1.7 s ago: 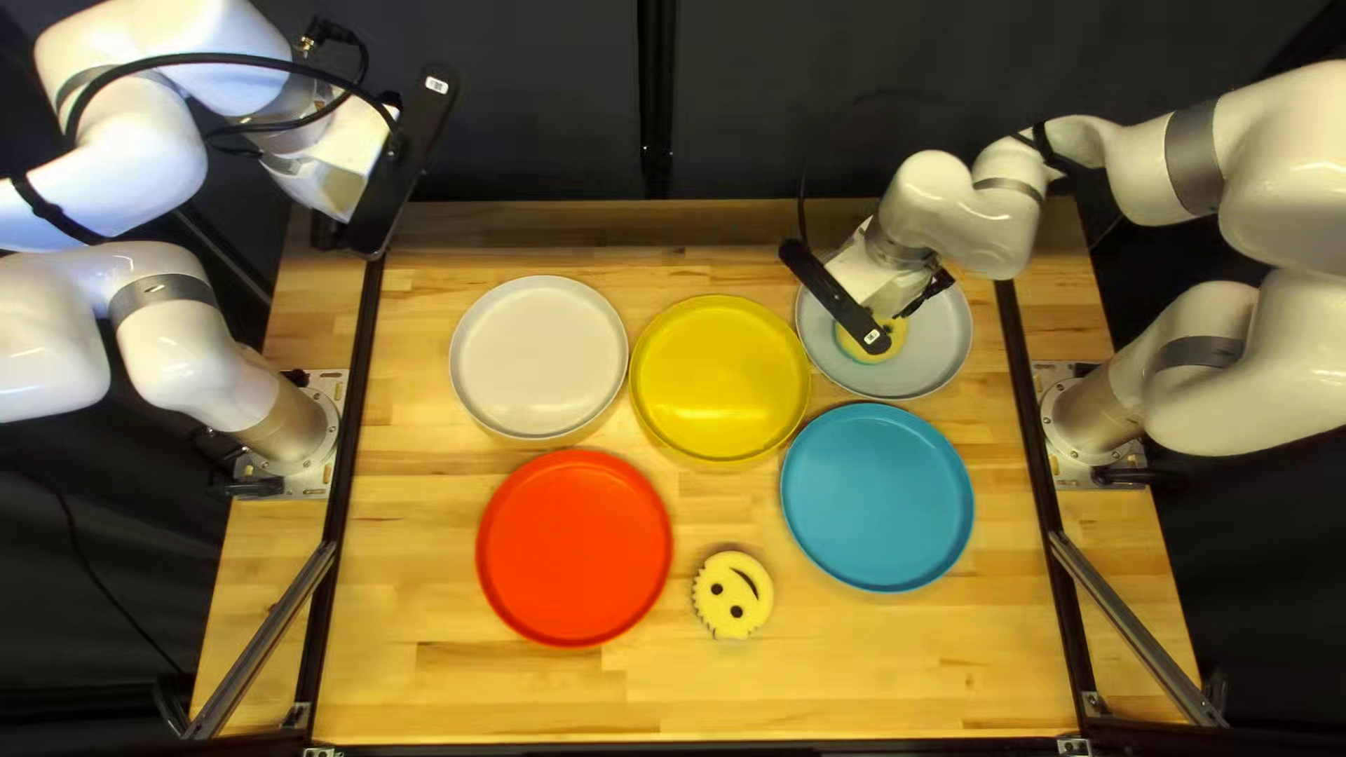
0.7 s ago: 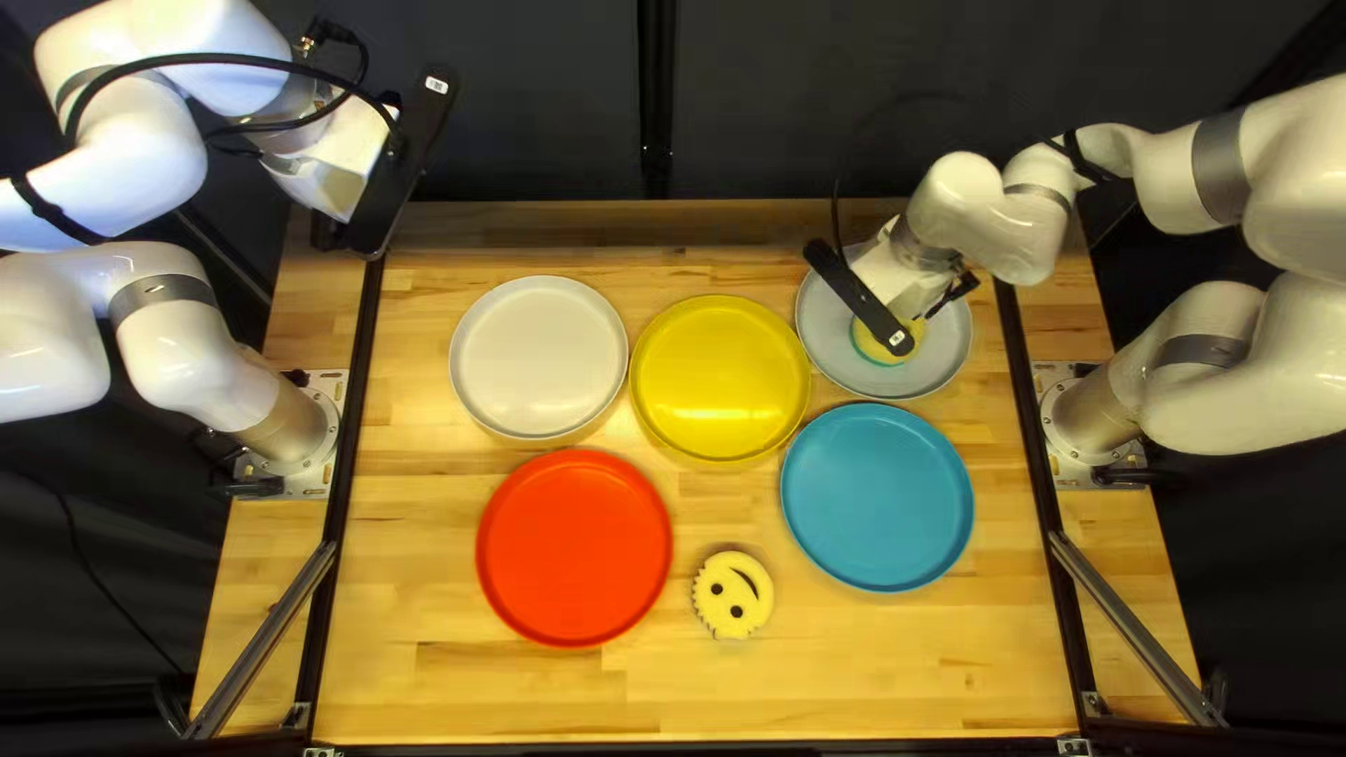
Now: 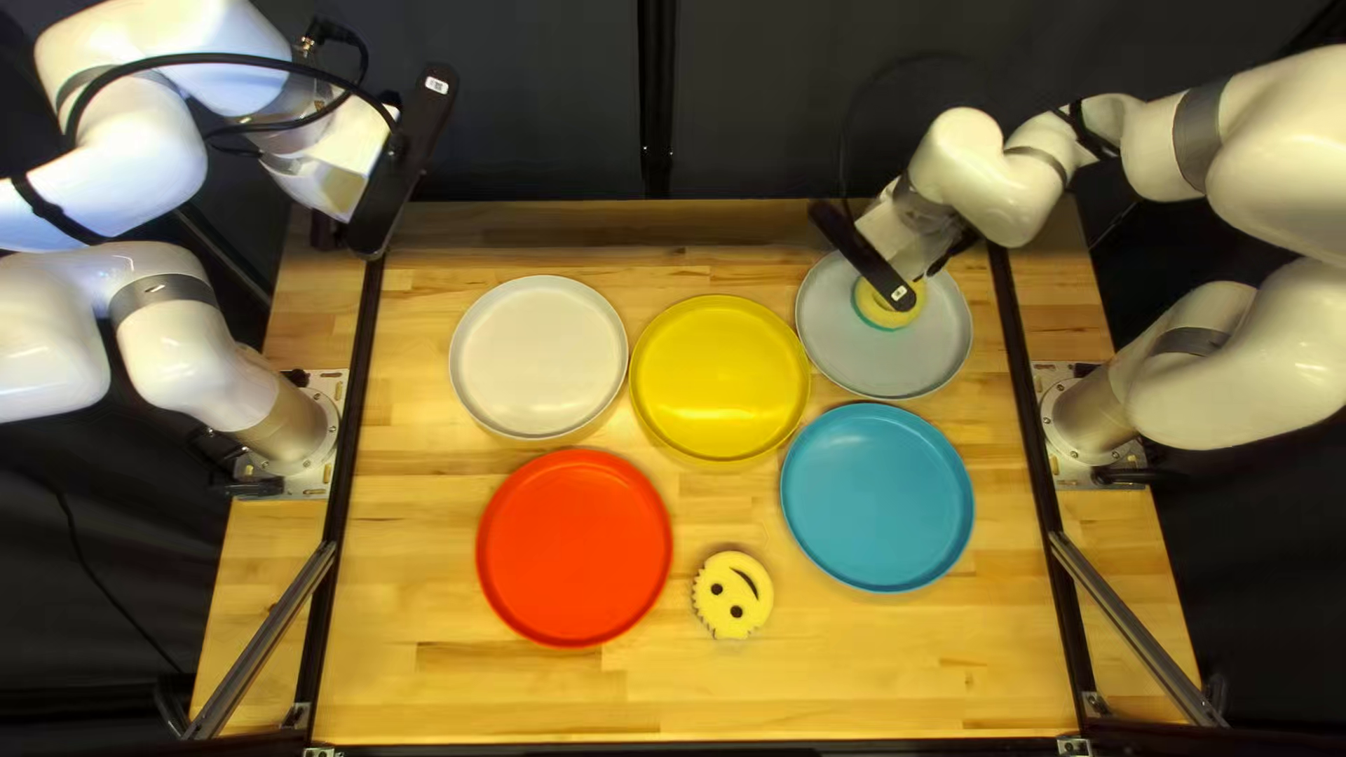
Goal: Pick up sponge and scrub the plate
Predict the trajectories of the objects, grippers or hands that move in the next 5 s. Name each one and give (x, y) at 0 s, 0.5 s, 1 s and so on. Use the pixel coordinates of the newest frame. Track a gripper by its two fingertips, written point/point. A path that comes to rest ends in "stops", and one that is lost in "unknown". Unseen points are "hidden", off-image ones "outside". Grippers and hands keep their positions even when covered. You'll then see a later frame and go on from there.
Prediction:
yellow and teal smiley sponge: (890, 299) (897, 299) (904, 299) (910, 310) (912, 320) (902, 301) (908, 301) (910, 313) (904, 319) (902, 327) (899, 335)
robot's right gripper: (881, 271)/(881, 271) (898, 283)/(898, 283) (908, 290)/(908, 290) (894, 272)/(894, 272) (910, 311)/(910, 311) (891, 271)/(891, 271) (898, 271)/(898, 271) (912, 300)/(912, 300) (872, 264)/(872, 264) (895, 290)/(895, 290) (897, 318)/(897, 318)

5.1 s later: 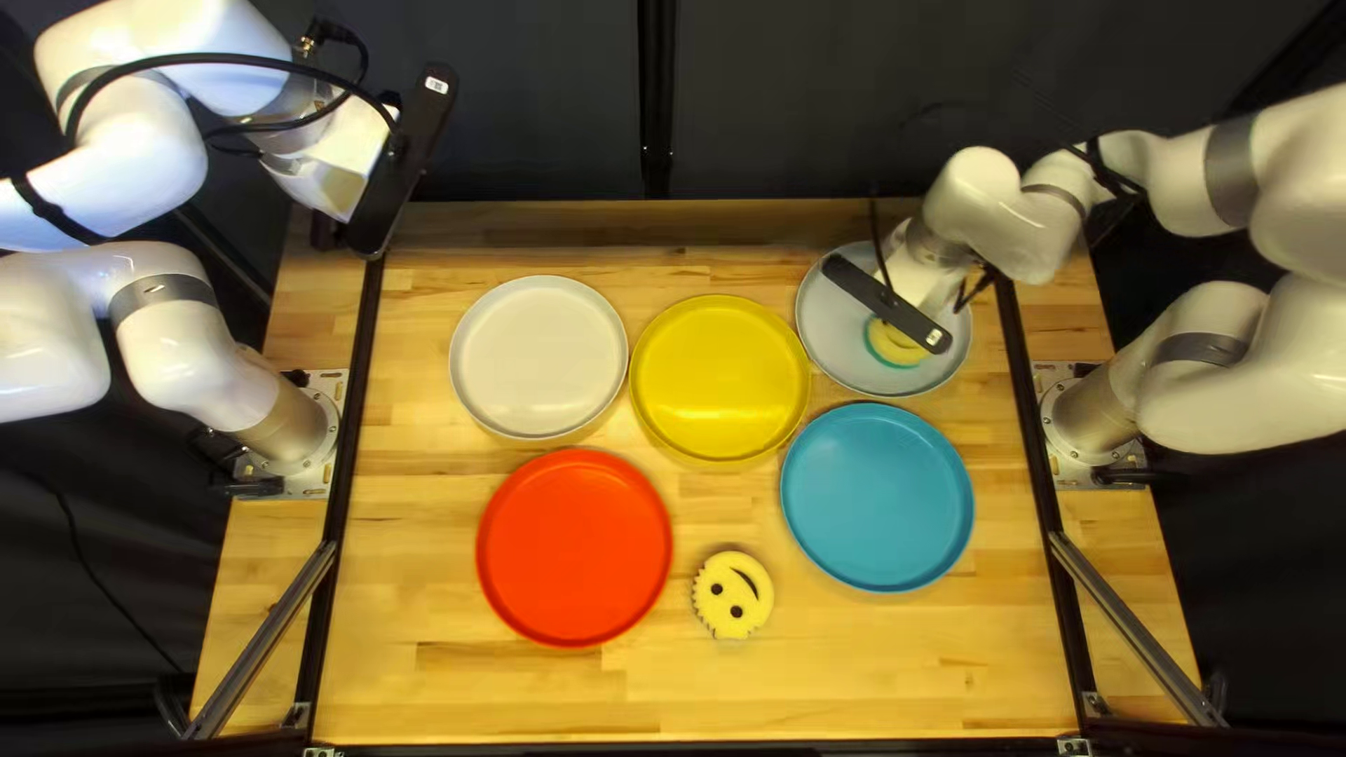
yellow and teal smiley sponge: (898, 336) (895, 337) (892, 338) (873, 325) (861, 321) (872, 338) (860, 320) stops
robot's right gripper: (889, 312)/(889, 312) (856, 263)/(856, 263) (878, 305)/(878, 305) (873, 311)/(873, 311) (848, 288)/(848, 288) (867, 318)/(867, 318) (849, 298)/(849, 298) (846, 289)/(846, 289) (871, 327)/(871, 327) (845, 281)/(845, 281) (847, 292)/(847, 292)

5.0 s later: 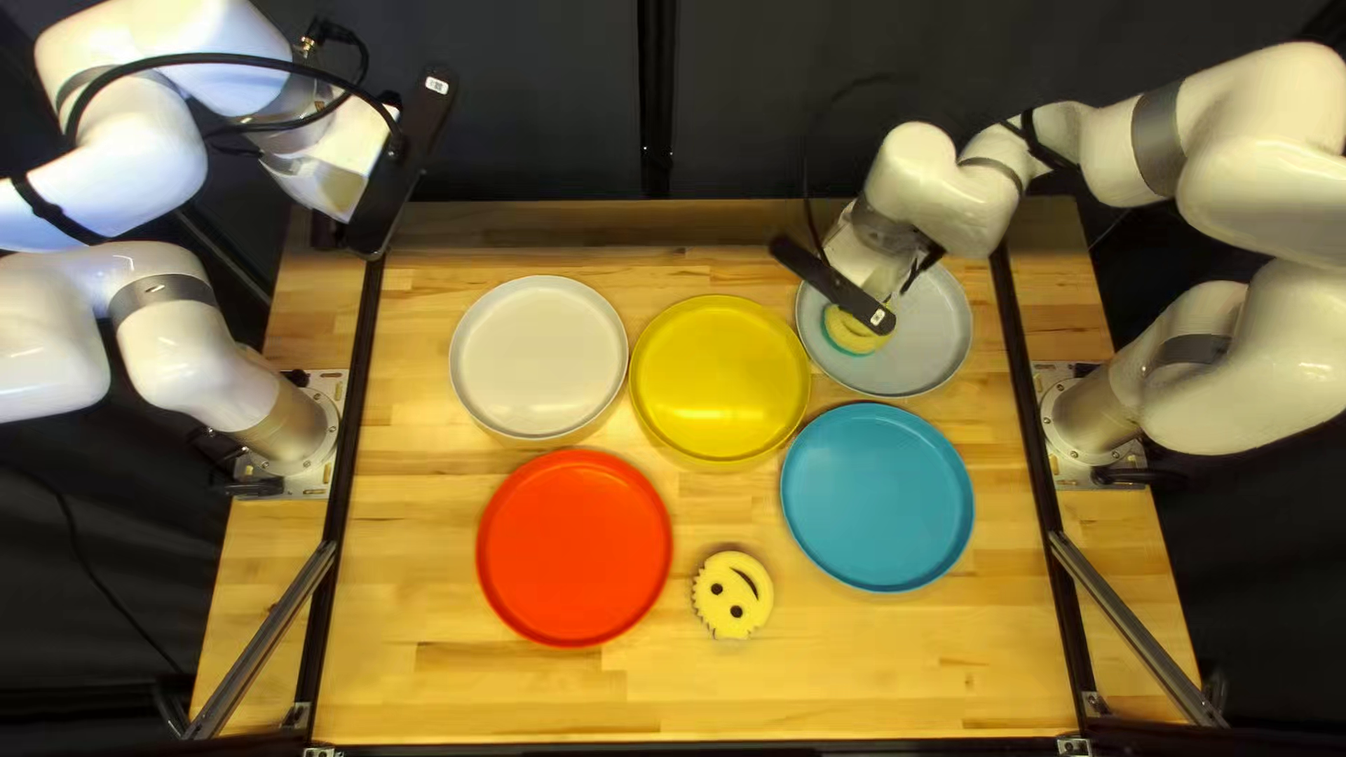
yellow and teal smiley sponge: (856, 324) (864, 311) (873, 299) (874, 303) (878, 309) (889, 318) (895, 330) (902, 304) (909, 324) (902, 304) (885, 319)
robot's right gripper: (847, 298)/(847, 298) (849, 295)/(849, 295) (865, 274)/(865, 274) (861, 318)/(861, 318) (870, 274)/(870, 274) (880, 309)/(880, 309) (887, 301)/(887, 301) (896, 279)/(896, 279) (902, 314)/(902, 314) (898, 274)/(898, 274) (878, 287)/(878, 287)

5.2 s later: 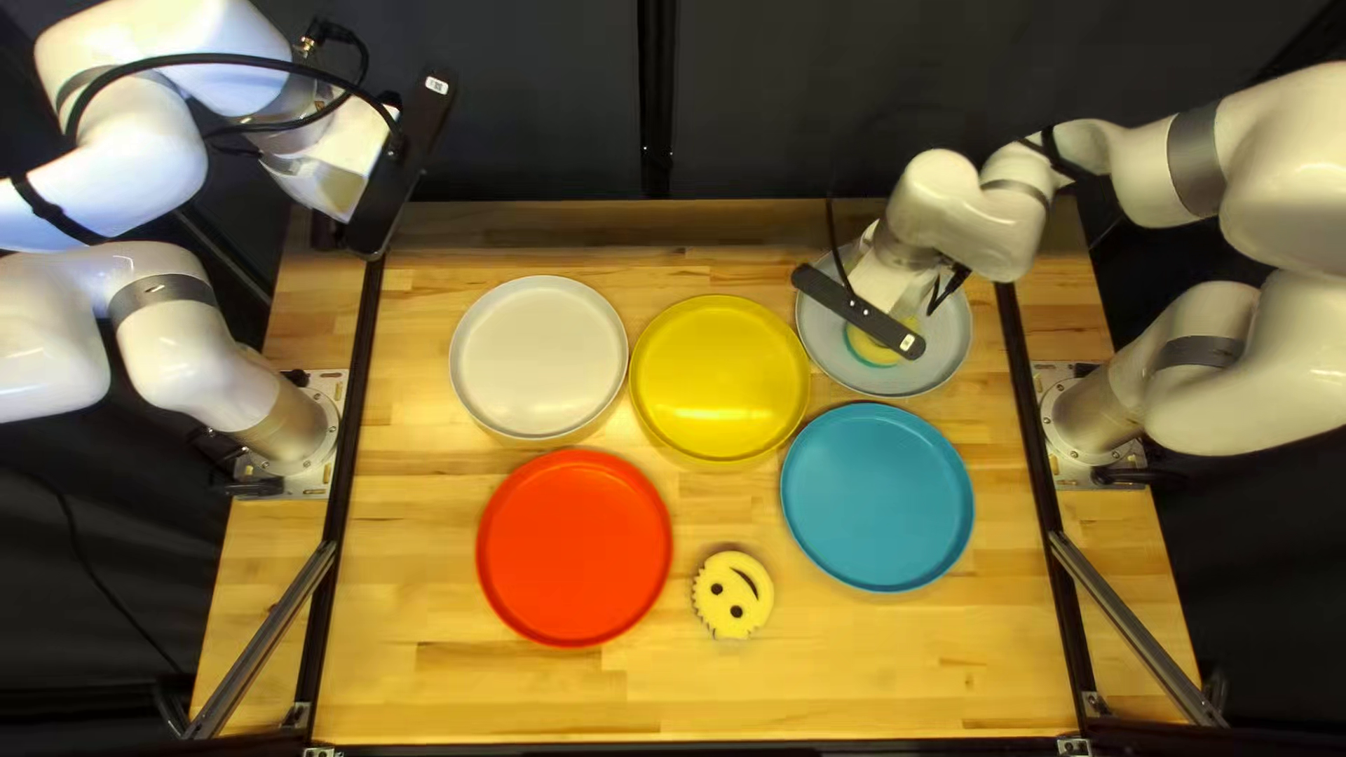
yellow and teal smiley sponge: (877, 336) (865, 318) (867, 322) (868, 337) (867, 364) (869, 377) (856, 449) (852, 479) (849, 490) (846, 478) (861, 464)
robot's right gripper: (868, 312)/(868, 312) (855, 293)/(855, 293) (859, 280)/(859, 280) (856, 313)/(856, 313) (854, 337)/(854, 337) (857, 351)/(857, 351) (843, 425)/(843, 425) (839, 447)/(839, 447) (828, 467)/(828, 467) (828, 449)/(828, 449) (847, 431)/(847, 431)

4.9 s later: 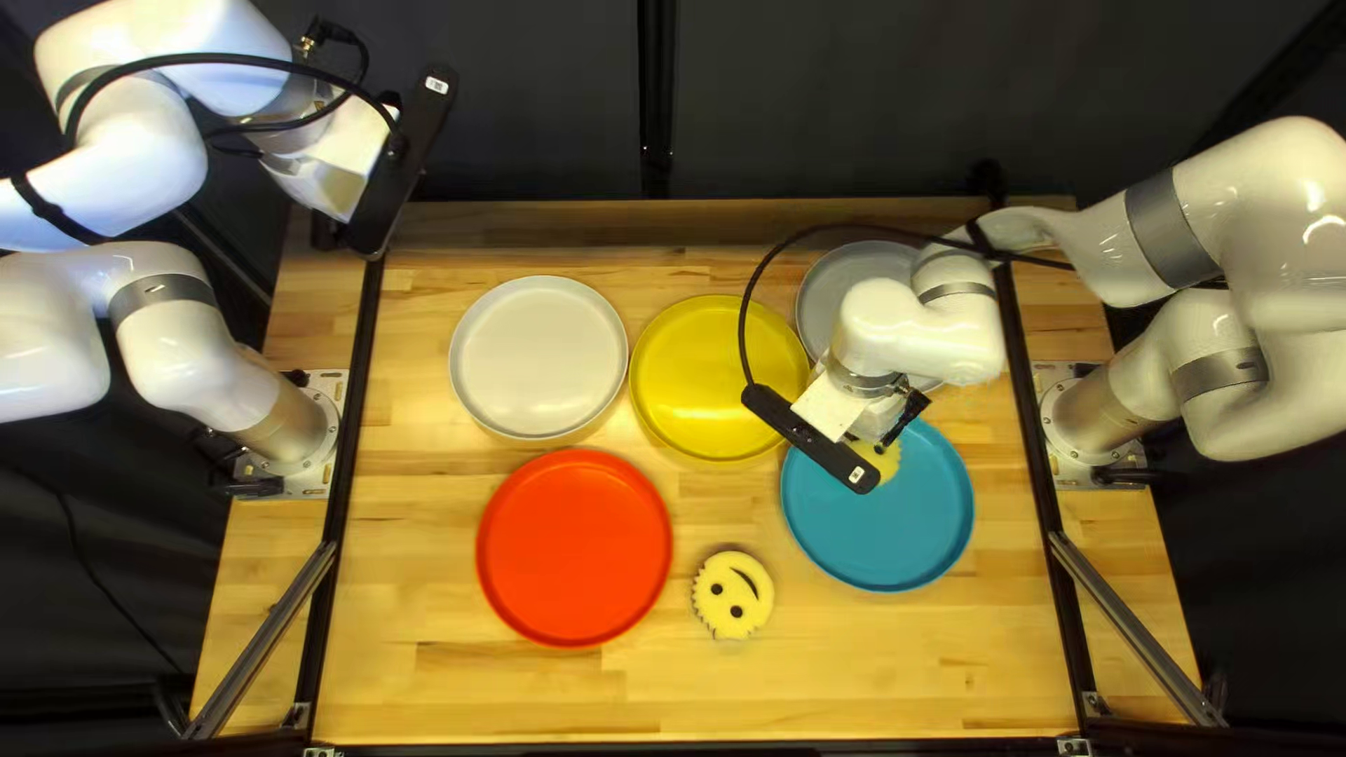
yellow and teal smiley sponge: (864, 456) (849, 489) (855, 476) (866, 472) (871, 470) (874, 456) (871, 485) (872, 497) (881, 478) (886, 488) (897, 515)
robot's right gripper: (847, 429)/(847, 429) (830, 466)/(830, 466) (830, 452)/(830, 452) (857, 433)/(857, 433) (832, 479)/(832, 479) (849, 438)/(849, 438) (849, 454)/(849, 454) (853, 483)/(853, 483) (862, 434)/(862, 434) (861, 468)/(861, 468) (875, 486)/(875, 486)

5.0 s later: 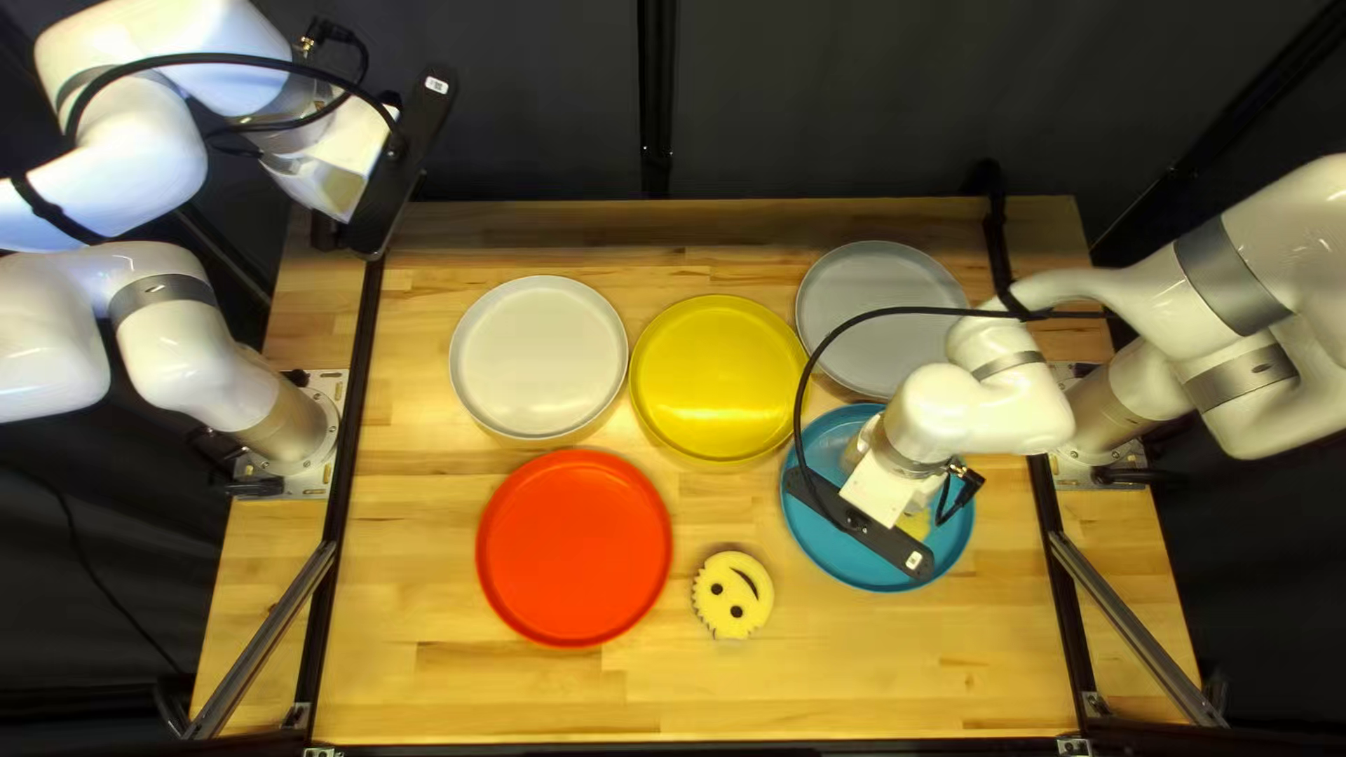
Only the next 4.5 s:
yellow and teal smiley sponge: (896, 519) (912, 469) (921, 517) (923, 518) (929, 496) (919, 529) (917, 499) (916, 486) (893, 528) (888, 472)
robot's right gripper: (874, 490)/(874, 490) (890, 438)/(890, 438) (897, 487)/(897, 487) (895, 479)/(895, 479) (906, 456)/(906, 456) (898, 508)/(898, 508) (893, 466)/(893, 466) (895, 460)/(895, 460) (868, 503)/(868, 503) (869, 443)/(869, 443)

